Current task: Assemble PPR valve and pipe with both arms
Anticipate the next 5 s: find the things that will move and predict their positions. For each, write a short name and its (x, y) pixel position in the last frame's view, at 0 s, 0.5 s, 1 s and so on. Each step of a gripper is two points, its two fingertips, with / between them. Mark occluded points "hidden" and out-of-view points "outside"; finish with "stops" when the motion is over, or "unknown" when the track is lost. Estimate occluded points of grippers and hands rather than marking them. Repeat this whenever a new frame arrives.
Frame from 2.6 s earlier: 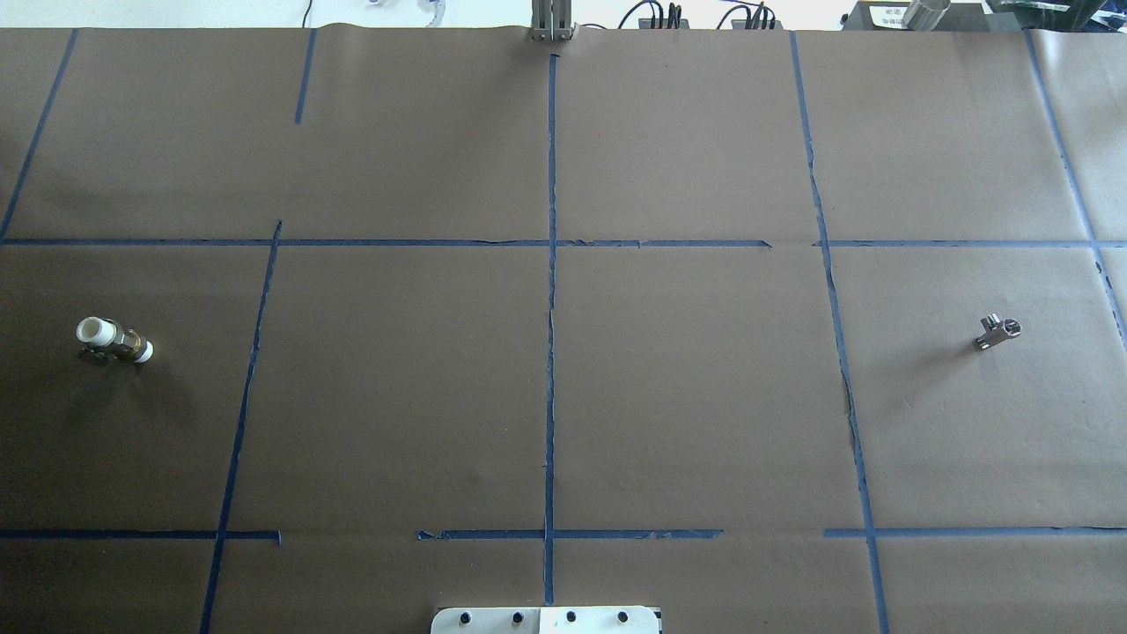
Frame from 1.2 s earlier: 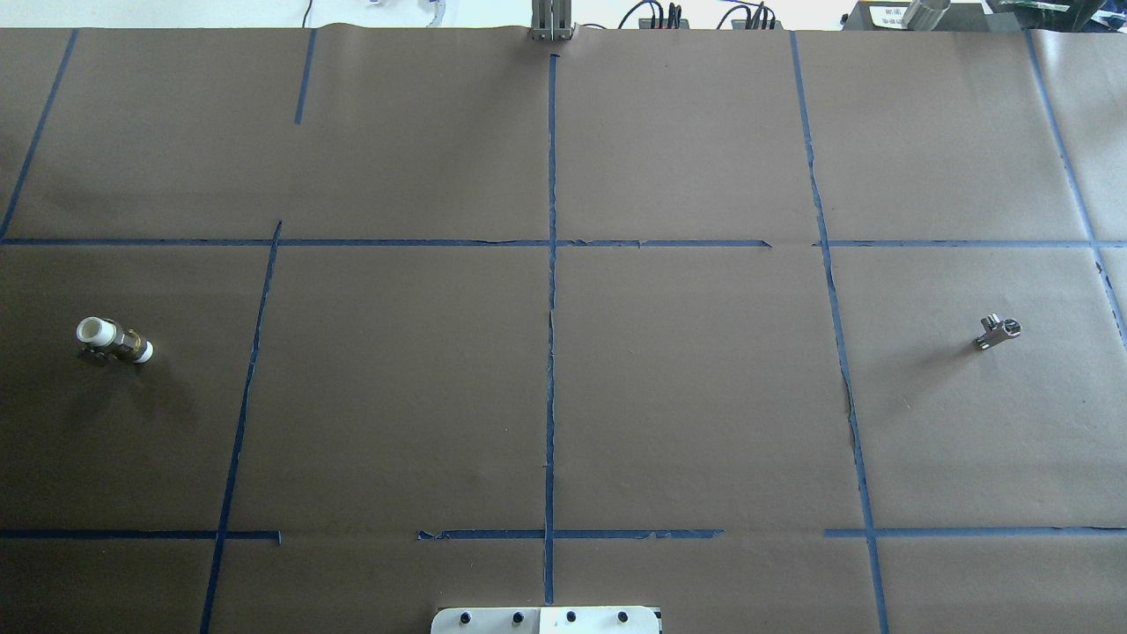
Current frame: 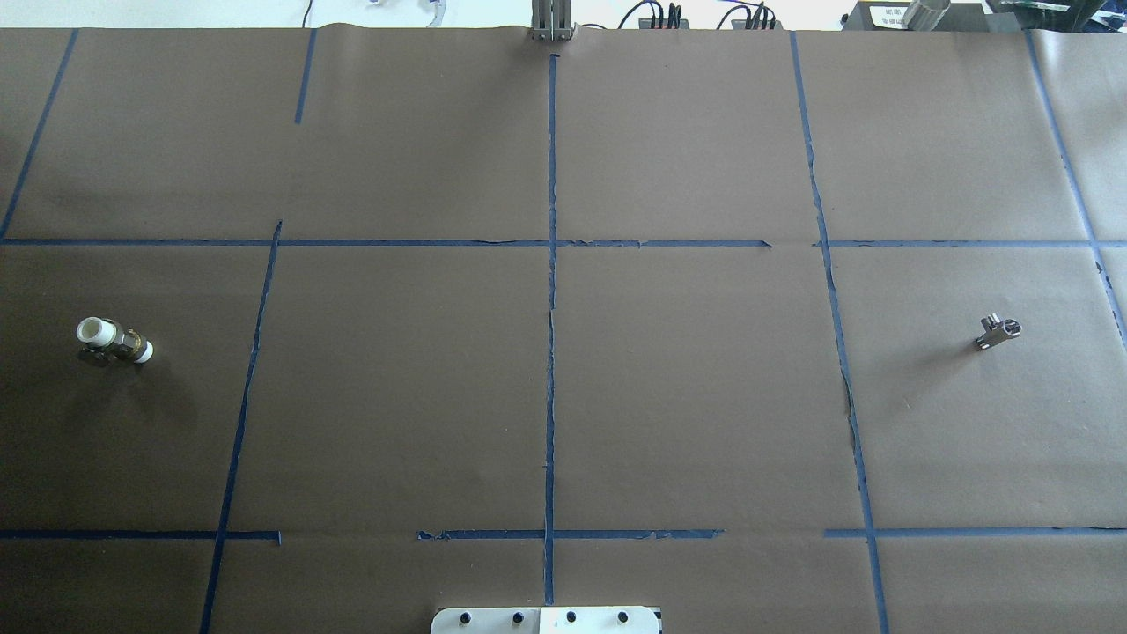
white and brass PPR valve: (115, 342) (115, 342) (115, 342) (115, 342) (115, 342) (115, 342) (123, 337) (270, 328) (439, 319) (549, 316) (553, 331)
robot's left gripper: outside (25, 330)/(86, 346) (65, 336)/(121, 352) (69, 335)/(121, 350) (74, 334)/(120, 348) (81, 326)/(120, 337) (97, 322)/(121, 329) (203, 278)/(227, 280) (437, 297)/(465, 296) (537, 300)/(565, 299) (541, 319)/(567, 319)

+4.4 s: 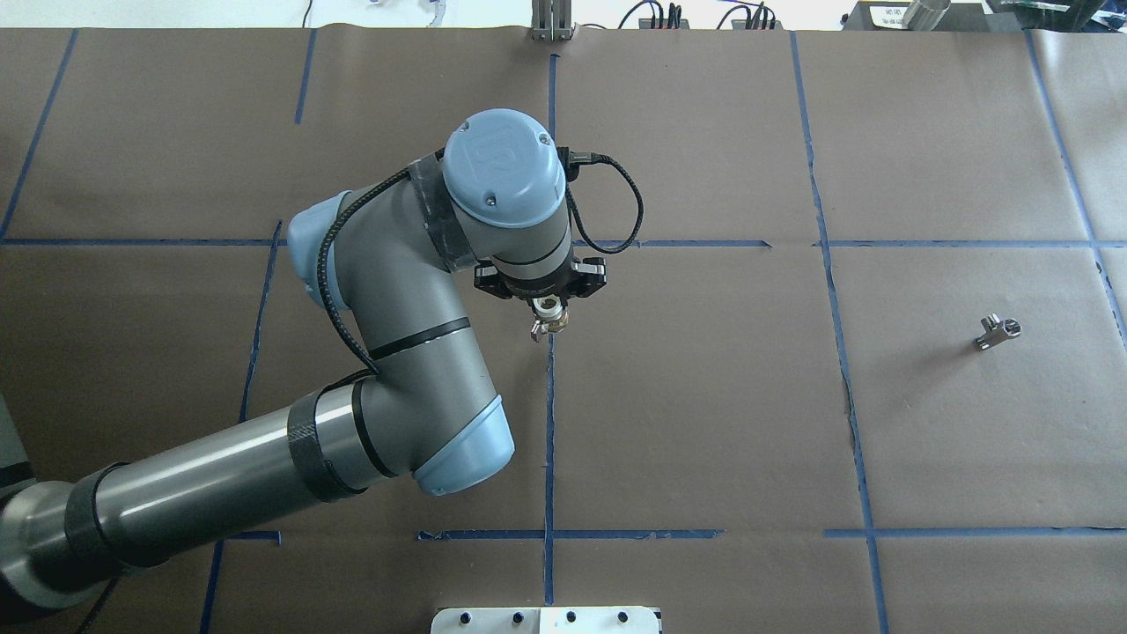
white and brass PPR valve: (548, 313) (553, 330) (553, 338) stops
chrome tee pipe fitting: (997, 331) (997, 331) (997, 331) (997, 331) (997, 331) (997, 331) (997, 331) (997, 331) (997, 331) (938, 322) (865, 310)
robot's left gripper: (533, 298)/(561, 298) (541, 317)/(568, 317) (540, 327)/(567, 327) (538, 328)/(570, 328) (523, 324)/(585, 325) (492, 325)/(561, 326) (472, 327)/(543, 328) (465, 328)/(537, 328) (460, 327)/(532, 327) (447, 331)/(518, 332) (444, 331)/(516, 332)
robot's right gripper: outside outside outside outside outside outside (1038, 328)/(1096, 310) (991, 337)/(1041, 316) (979, 339)/(1026, 321) (983, 334)/(1001, 328) (921, 317)/(938, 314)

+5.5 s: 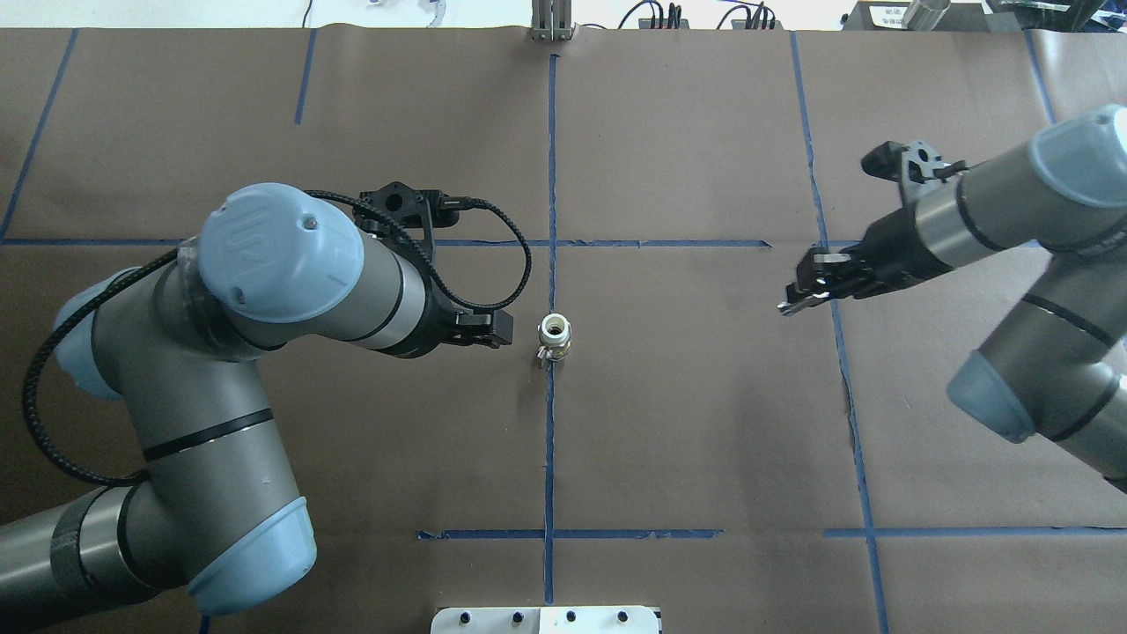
chrome tee pipe fitting: (798, 299) (655, 319) (555, 333) hidden hidden hidden hidden hidden hidden (555, 321) (555, 321)
robot's left gripper: (409, 341)/(481, 343) (353, 362)/(426, 363) (341, 367)/(417, 367) (343, 371)/(418, 370) (344, 372)/(419, 371) (346, 372)/(421, 371) (347, 372)/(423, 370) (347, 372)/(422, 370) (347, 372)/(422, 370) (345, 371)/(420, 370) (307, 379)/(382, 384)
robot's right gripper: (730, 292)/(749, 297) (575, 303)/(596, 312) (543, 330)/(564, 339) (543, 328)/(563, 337) (546, 322)/(567, 332) (547, 316)/(568, 326) (550, 318)/(570, 327) (550, 318)/(571, 327) (538, 312)/(581, 331) (540, 295)/(608, 326) (698, 293)/(773, 322)

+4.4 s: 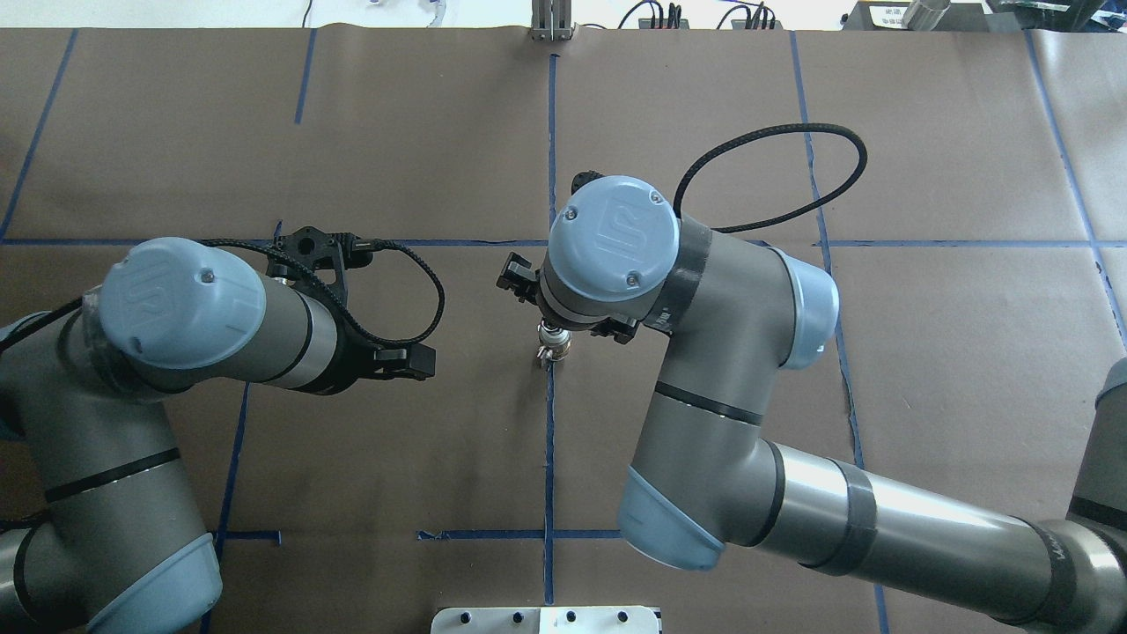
robot's left gripper: (345, 372)/(421, 370) (314, 378)/(389, 381) (212, 383)/(288, 398) (35, 357)/(110, 381) outside outside outside outside outside outside outside
robot's right gripper: (536, 298)/(599, 327) (674, 294)/(748, 325) (900, 275)/(980, 287) outside outside outside outside outside outside outside outside

